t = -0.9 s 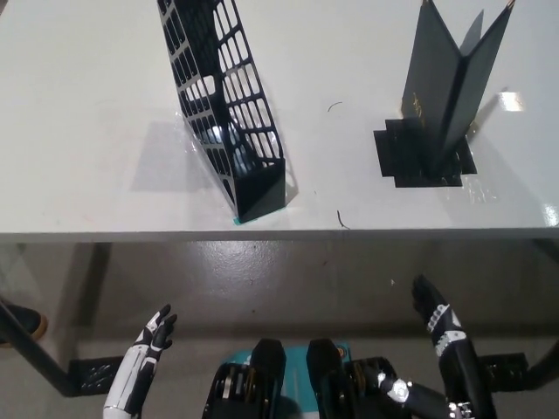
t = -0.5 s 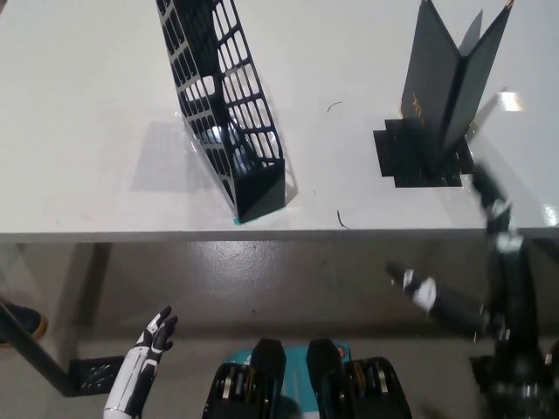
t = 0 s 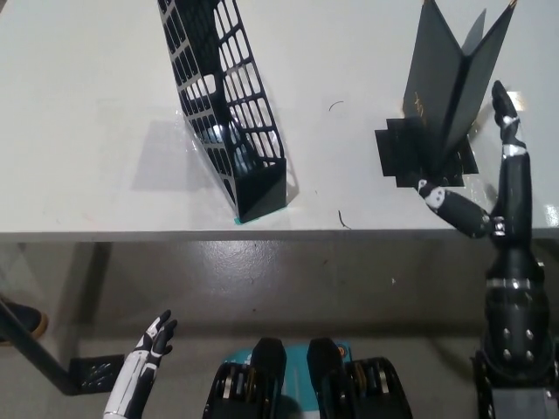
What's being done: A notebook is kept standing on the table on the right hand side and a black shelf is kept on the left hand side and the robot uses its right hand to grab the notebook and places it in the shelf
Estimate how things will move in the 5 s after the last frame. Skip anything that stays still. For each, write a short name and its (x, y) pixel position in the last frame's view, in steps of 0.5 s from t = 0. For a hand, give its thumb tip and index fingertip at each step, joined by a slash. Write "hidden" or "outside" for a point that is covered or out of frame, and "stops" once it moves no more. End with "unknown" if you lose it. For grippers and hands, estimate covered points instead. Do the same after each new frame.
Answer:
black notebook with gold logo: (451, 82) (451, 82) (452, 77) (465, 97) (459, 69) (475, 15) (480, 40) (400, 15) (322, 1) (270, 9) (262, 16)
left robot hand: (166, 328)/(169, 311) (166, 331)/(169, 313) (168, 337)/(171, 319) (169, 341)/(172, 322) (170, 340)/(174, 320) (172, 340)/(175, 321) (174, 344)/(178, 326) (174, 345)/(178, 327) (174, 347)/(179, 330) (175, 351)/(180, 332) (178, 352)/(183, 334)
right robot hand: (412, 178)/(498, 82) (418, 139)/(502, 62) (416, 102)/(495, 59) (452, 100)/(488, 84) (459, 65)/(472, 61) (475, 13)/(502, 9) (480, 41)/(524, 26) (394, 15)/(445, 10) (304, 0)/(364, 0) (249, 2)/(308, 0) (251, 3)/(302, 0)

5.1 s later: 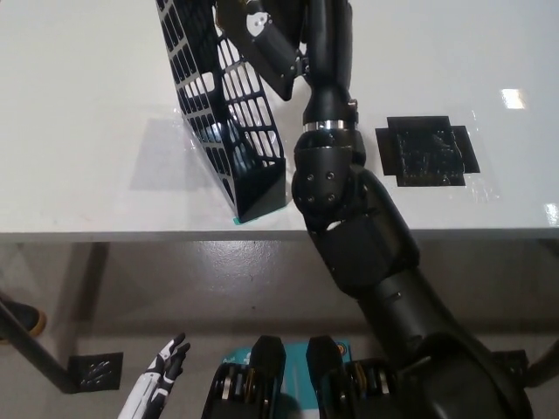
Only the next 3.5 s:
black notebook with gold logo: (261, 17) (234, 31) (235, 95) (233, 111) stops
left robot hand: (179, 352)/(183, 334) (180, 351)/(184, 333) (183, 349)/(188, 331) (183, 351)/(188, 333) (183, 354)/(188, 336) (183, 347)/(188, 328) (181, 326)/(186, 308) (180, 325)/(185, 306)
right robot hand: (251, 3)/(301, 0) (218, 3)/(264, 0) (198, 40)/(258, 1) (198, 37)/(266, 0) (270, 74)/(346, 0) (356, 201)/(430, 97) (388, 344)/(445, 255) (380, 367)/(431, 289)

